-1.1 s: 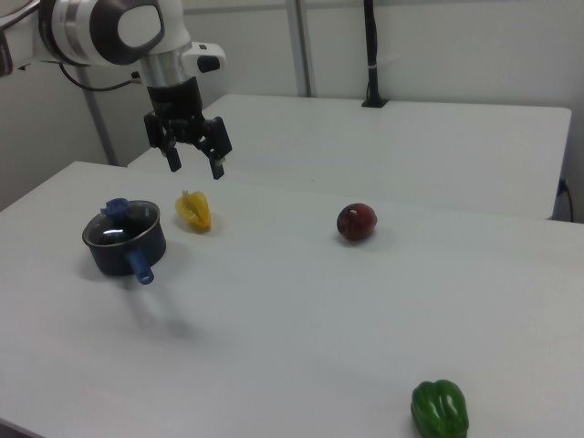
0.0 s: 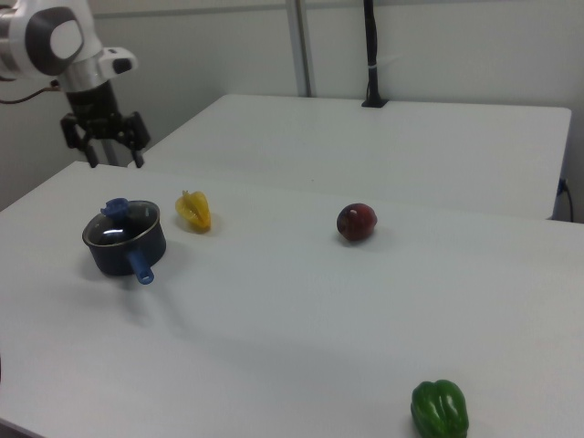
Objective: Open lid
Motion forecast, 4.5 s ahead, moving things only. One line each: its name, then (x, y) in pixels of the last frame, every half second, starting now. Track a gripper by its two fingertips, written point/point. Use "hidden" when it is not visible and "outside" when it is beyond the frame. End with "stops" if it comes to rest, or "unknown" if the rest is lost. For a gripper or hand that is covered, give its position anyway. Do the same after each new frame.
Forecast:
glass lid with blue knob: (121, 223) (121, 223) (121, 223) (121, 223) (121, 220) (120, 216) (164, 233) (222, 256) (264, 275) (272, 286)
black robot gripper: (94, 166)/(140, 166) (94, 188)/(136, 185) (93, 210)/(132, 204) (97, 215)/(128, 209) (98, 212)/(124, 206) (98, 207)/(121, 203) (143, 223)/(166, 222) (202, 244)/(225, 248) (244, 261)/(269, 269) (250, 268)/(279, 279)

